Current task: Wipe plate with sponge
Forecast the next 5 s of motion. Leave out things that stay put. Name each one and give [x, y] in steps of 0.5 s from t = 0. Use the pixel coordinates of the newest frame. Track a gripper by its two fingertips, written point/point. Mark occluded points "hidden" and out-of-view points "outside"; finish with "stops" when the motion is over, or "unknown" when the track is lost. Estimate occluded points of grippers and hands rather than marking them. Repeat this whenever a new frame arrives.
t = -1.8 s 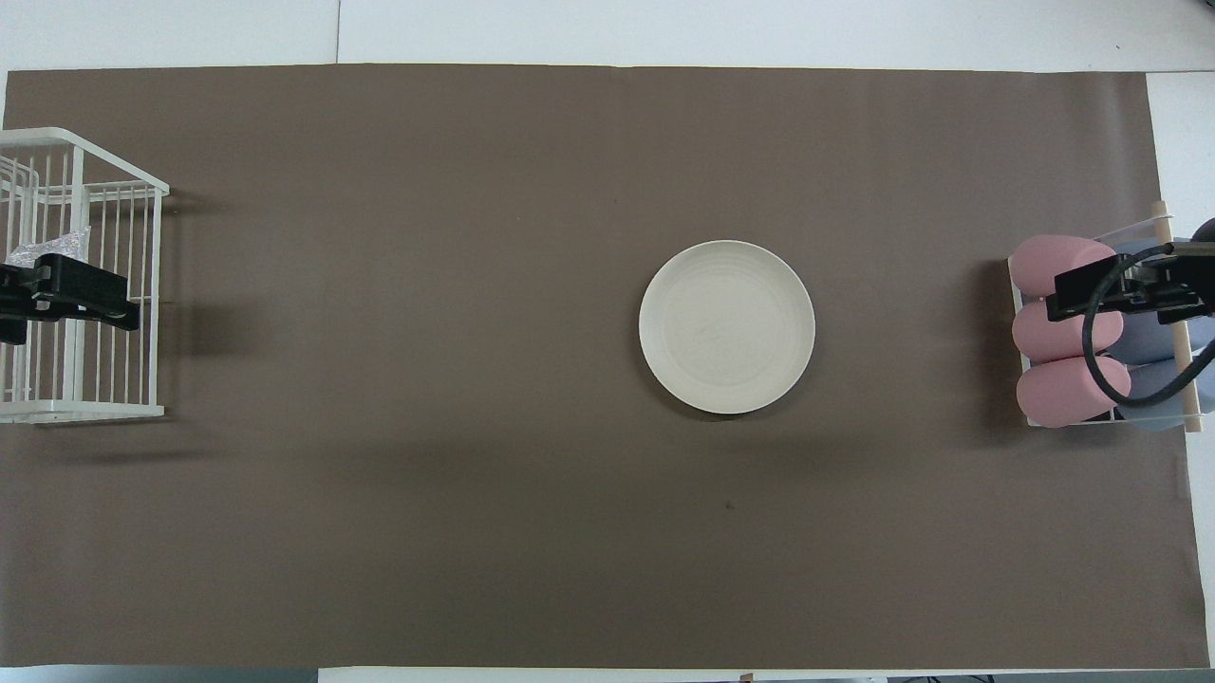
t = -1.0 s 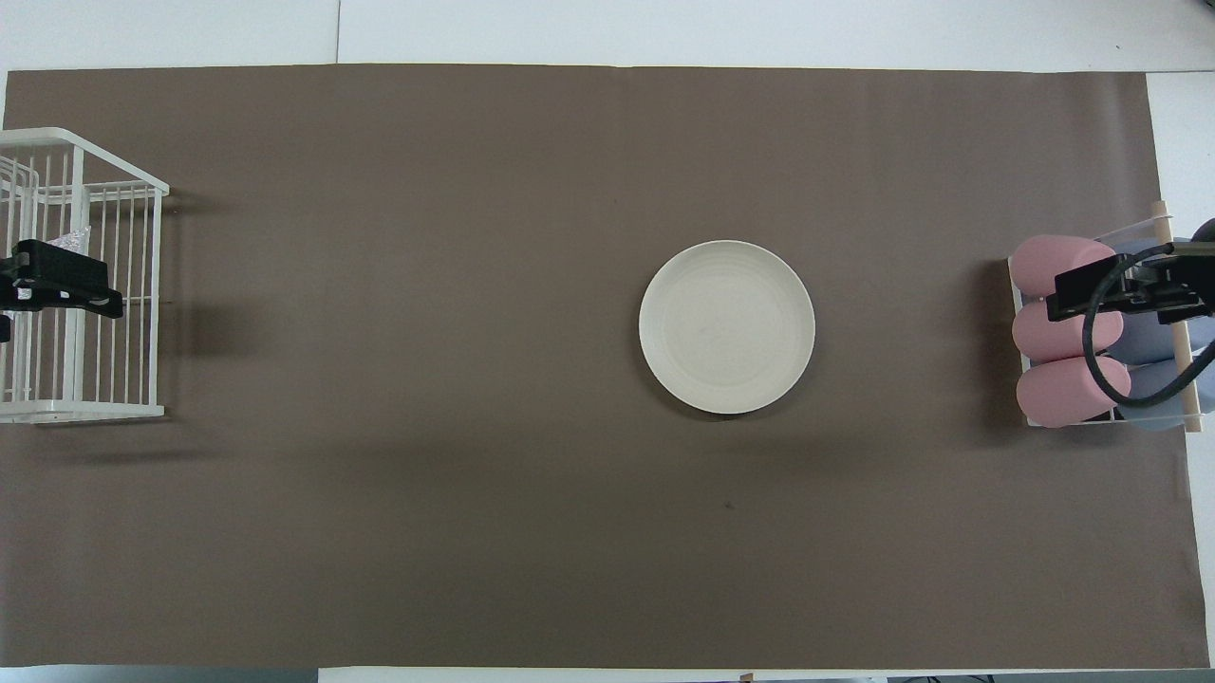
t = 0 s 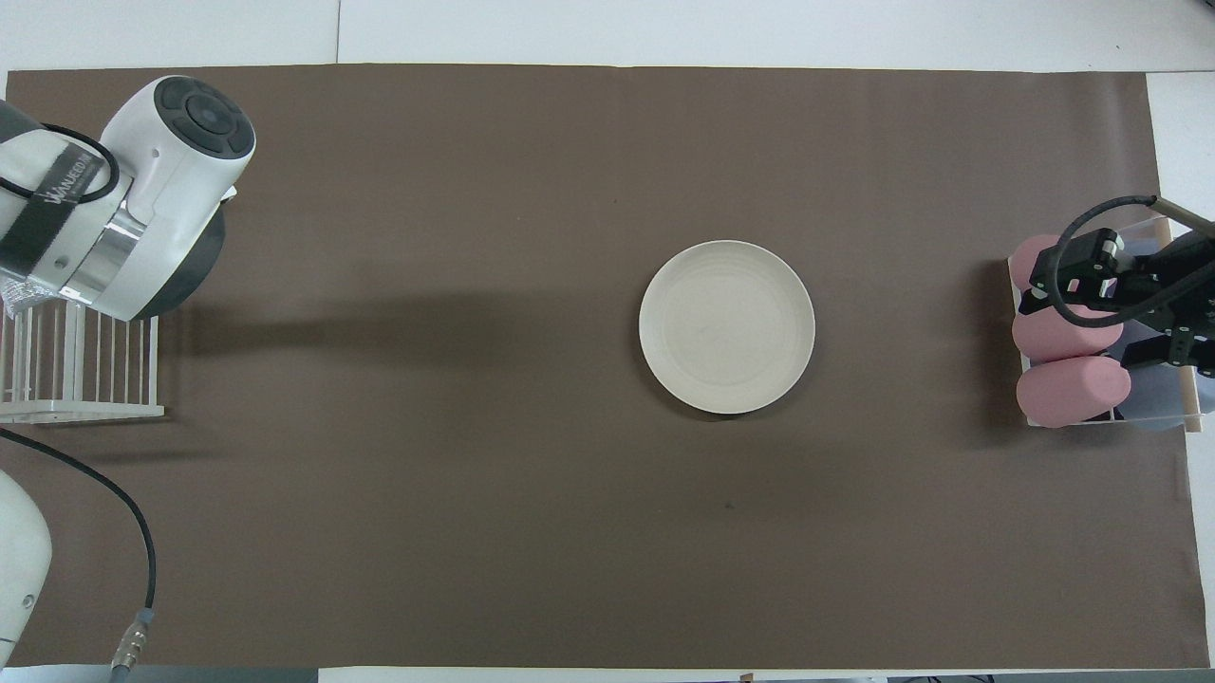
silver mesh sponge: [46, 268] [46, 268] [46, 268] [46, 268] [63, 283] [170, 293] [308, 324] [430, 380] [520, 441] [550, 470] [552, 477]
robot's left gripper: [113, 276]/[9, 252] [115, 260]/[16, 232] [88, 263]/[27, 246] [53, 260]/[47, 258] [76, 267]/[69, 267] [169, 273]/[164, 275] [281, 297]/[278, 301] [387, 361]/[387, 364] [489, 429]/[488, 430] [528, 459]/[528, 459] [529, 461]/[529, 461]
robot's right gripper: [1123, 352]/[1027, 302] [1055, 375]/[976, 297] [955, 410]/[902, 310] [893, 437]/[854, 331] [875, 449]/[833, 342] [871, 451]/[829, 343] [857, 452]/[814, 345] [822, 453]/[781, 346] [692, 482]/[672, 370] [591, 539]/[580, 429] [591, 545]/[580, 439]

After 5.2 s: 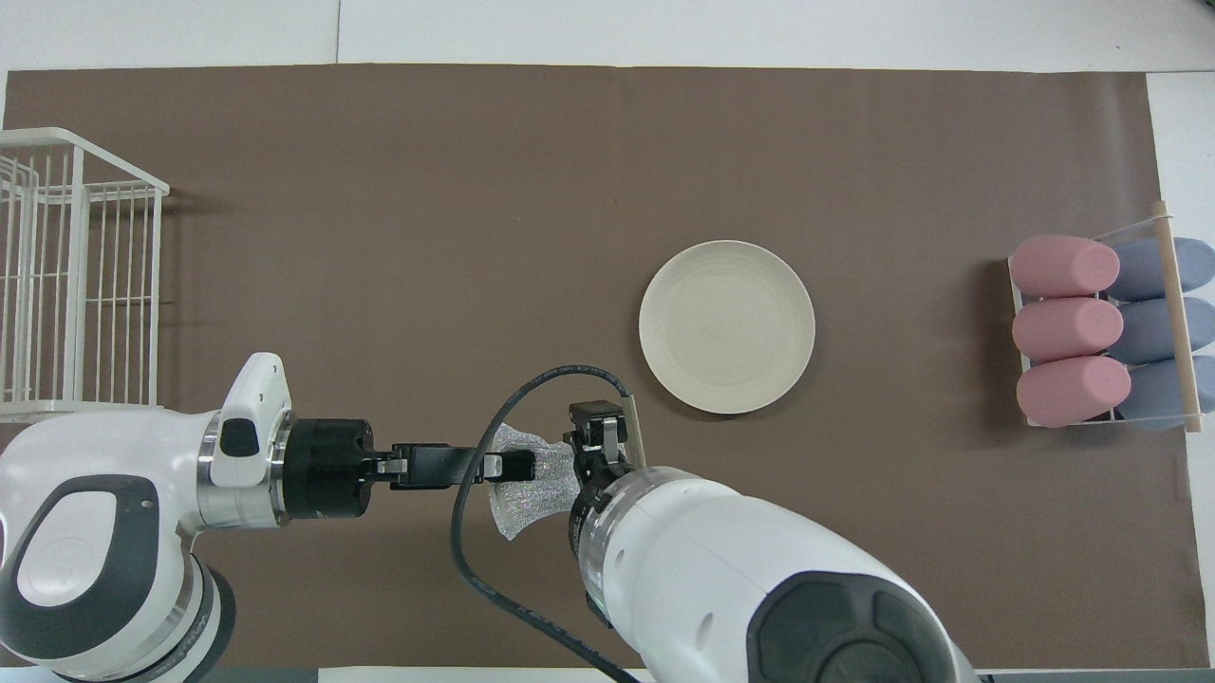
silver mesh sponge: [552, 478] [554, 485] [557, 493] [567, 481] [599, 440] [653, 389] [709, 354] [736, 351] [722, 352] [734, 342] [723, 347]
robot's left gripper: [529, 462]/[528, 462] [529, 469]/[529, 469] [531, 481]/[530, 481] [521, 487]/[516, 485] [502, 488]/[491, 487] [450, 487]/[416, 487] [395, 497]/[338, 482] [366, 467]/[298, 466] [359, 458]/[290, 461] stops
robot's right gripper: [589, 542]/[579, 440] [573, 533]/[564, 458] [570, 495]/[567, 483] [574, 492]/[572, 483] [642, 366]/[639, 358] [697, 342]/[694, 336] [719, 348]/[716, 343] [755, 338]/[751, 333] [694, 358]/[691, 353] [728, 339]/[725, 334] [739, 335]/[736, 330]

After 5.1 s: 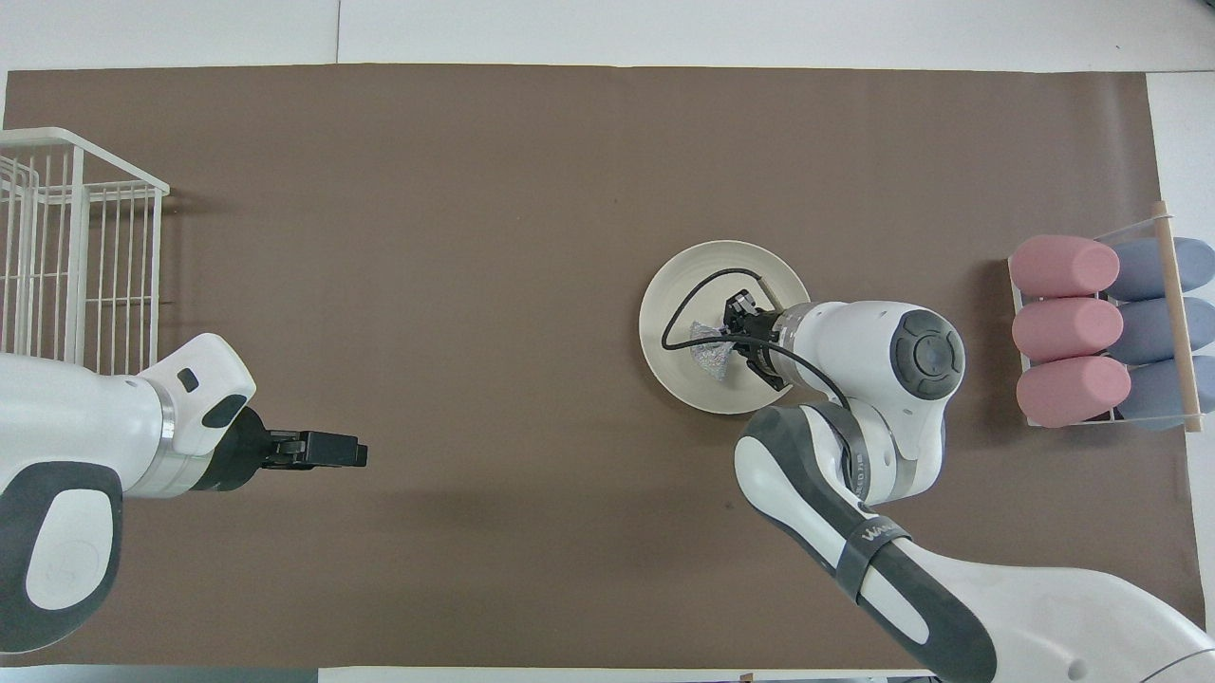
silver mesh sponge: [720, 349] [692, 362] [706, 355] [697, 358] [653, 375] [650, 390] [604, 424] [575, 445] stops
robot's left gripper: [358, 454]/[290, 457] [358, 454]/[290, 457] [358, 446]/[289, 450] [358, 445]/[290, 448] [358, 443]/[289, 447] [406, 416]/[358, 439] [438, 375]/[421, 415] [487, 407]/[473, 434] [533, 432]/[510, 452] [535, 443]/[533, 445] [536, 446]/[534, 447]
robot's right gripper: [727, 340]/[724, 335] [704, 351]/[701, 346] [744, 332]/[740, 327] [694, 357]/[691, 352] [664, 369]/[661, 363] [663, 388]/[660, 381] [609, 436]/[607, 426] [593, 451]/[590, 441] [594, 450]/[591, 441] [594, 450]/[591, 440] [612, 459]/[599, 426]

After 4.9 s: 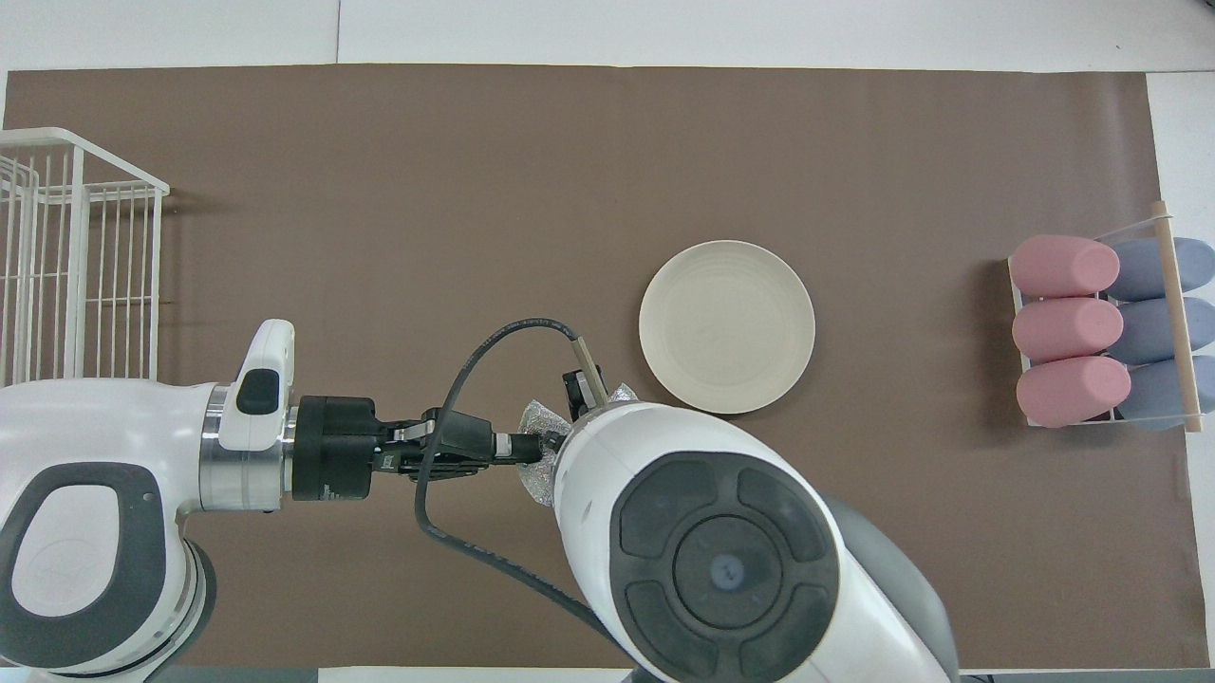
silver mesh sponge: [579, 446] [582, 446] [538, 439] [457, 432] [372, 434] [215, 441] hidden [50, 315] [53, 281] [53, 273] [50, 270]
robot's left gripper: [535, 445]/[534, 446] [533, 444]/[532, 445] [483, 435]/[482, 436] [425, 434]/[423, 435] [333, 427]/[330, 428] [208, 430]/[204, 431] [94, 358]/[89, 357] [56, 285]/[51, 285] [56, 257]/[52, 257] [62, 260]/[58, 260] [72, 263]/[43, 259]
robot's right gripper: [599, 453]/[594, 436] [733, 427]/[671, 354] [907, 364]/[811, 321] [1059, 322]/[957, 306] [1147, 303]/[1046, 305] [1154, 285]/[1054, 296] [1170, 296]/[1070, 305] [1172, 298]/[1072, 302] [1171, 297]/[1070, 300] [1178, 297]/[1076, 300] [1181, 298]/[1080, 299]

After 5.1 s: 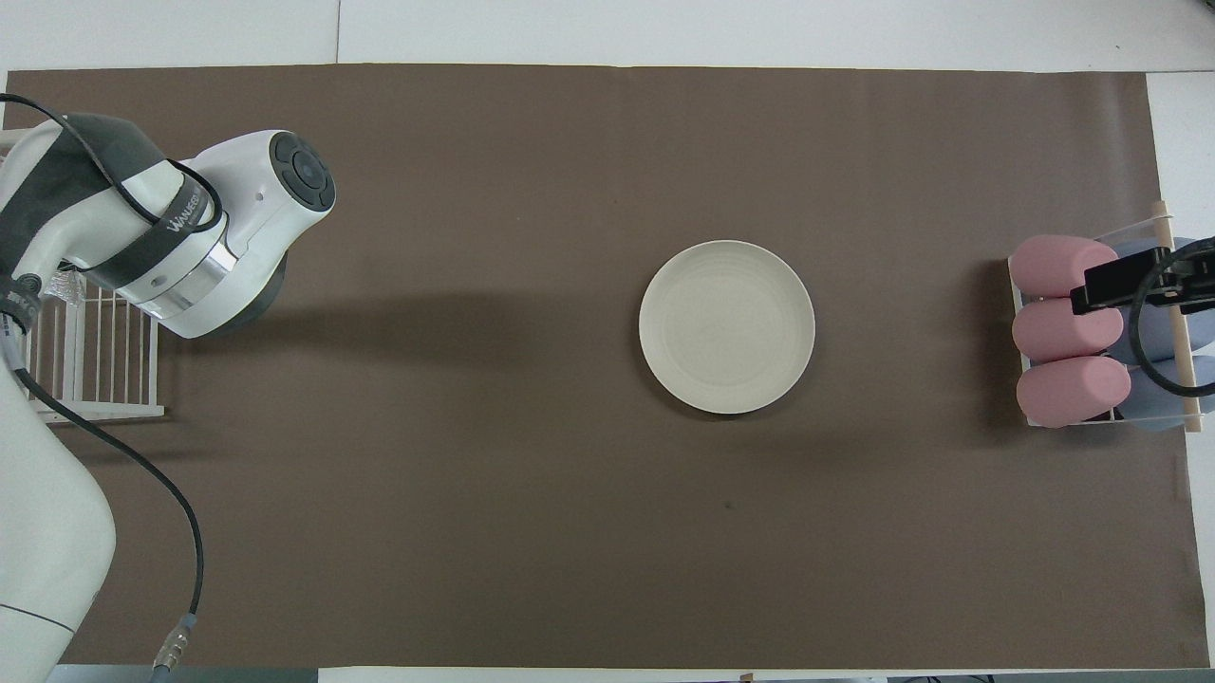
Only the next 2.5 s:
robot's left gripper: [80, 263]/[37, 258] [115, 264]/[19, 253] [180, 278]/[77, 293] [140, 319]/[32, 347] [135, 333]/[31, 365] [145, 323]/[41, 352]

